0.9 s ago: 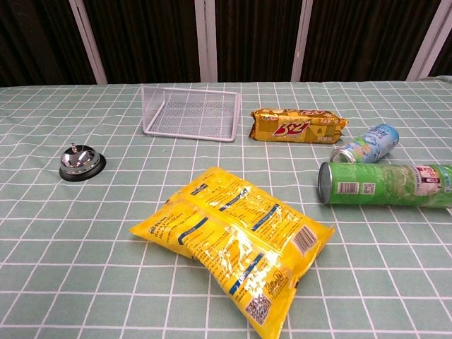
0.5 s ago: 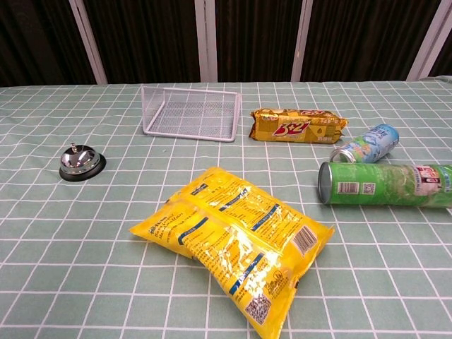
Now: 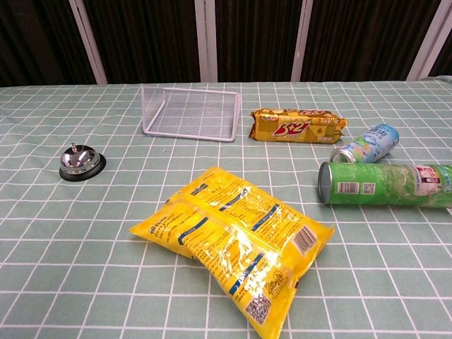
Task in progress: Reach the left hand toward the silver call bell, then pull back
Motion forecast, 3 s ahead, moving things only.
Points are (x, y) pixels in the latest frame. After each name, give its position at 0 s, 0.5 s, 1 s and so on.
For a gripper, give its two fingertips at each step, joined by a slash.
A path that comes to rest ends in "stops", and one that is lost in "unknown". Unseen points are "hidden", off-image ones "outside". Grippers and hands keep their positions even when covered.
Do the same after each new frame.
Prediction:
gripper with orange fingertips: outside outside (72, 126)/(38, 165) (83, 139)/(47, 181) (85, 116)/(52, 166) (85, 97)/(54, 152) outside

